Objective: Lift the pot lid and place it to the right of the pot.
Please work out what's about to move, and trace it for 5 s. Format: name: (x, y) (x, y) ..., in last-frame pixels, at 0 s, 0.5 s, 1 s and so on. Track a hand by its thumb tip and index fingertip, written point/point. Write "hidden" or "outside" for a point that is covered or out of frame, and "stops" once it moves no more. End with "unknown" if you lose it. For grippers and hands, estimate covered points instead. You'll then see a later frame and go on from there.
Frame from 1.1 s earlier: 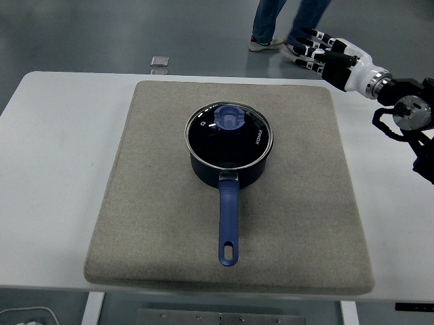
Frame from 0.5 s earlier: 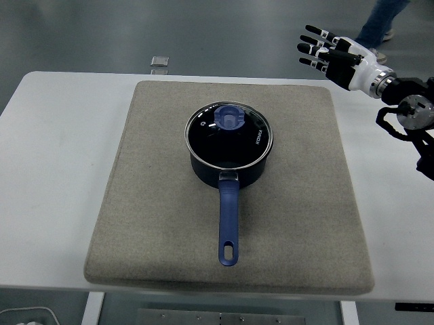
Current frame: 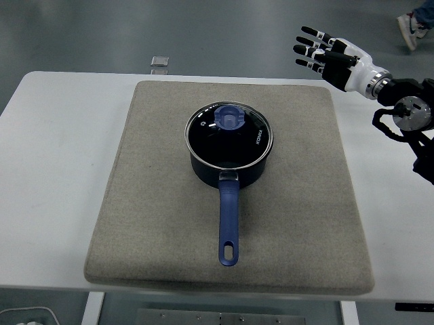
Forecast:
white and black robot hand: (294, 48)/(302, 28) (287, 45)/(295, 23) (257, 53)/(257, 20) (242, 75)/(228, 32) (238, 102)/(210, 59) (235, 120)/(200, 82) (242, 130)/(201, 99) (245, 131)/(206, 105) (242, 131)/(204, 107) (243, 131)/(209, 110) (243, 131)/(213, 110)

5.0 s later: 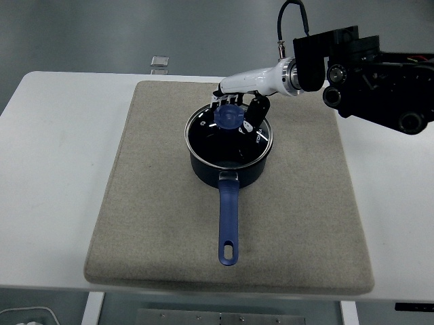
glass lid with blue knob: (229, 134) (228, 133) (239, 122) (257, 104) (297, 102) (319, 121) (314, 130) (311, 132) stops
white and black robot hand: (243, 131)/(213, 110) (244, 130)/(214, 109) (253, 119)/(226, 99) (269, 102)/(245, 83) (307, 101)/(286, 83) (326, 121)/(310, 102) (322, 130)/(306, 112) (322, 129)/(301, 101) (307, 110)/(291, 73) (289, 81)/(287, 44) (288, 63)/(294, 30)

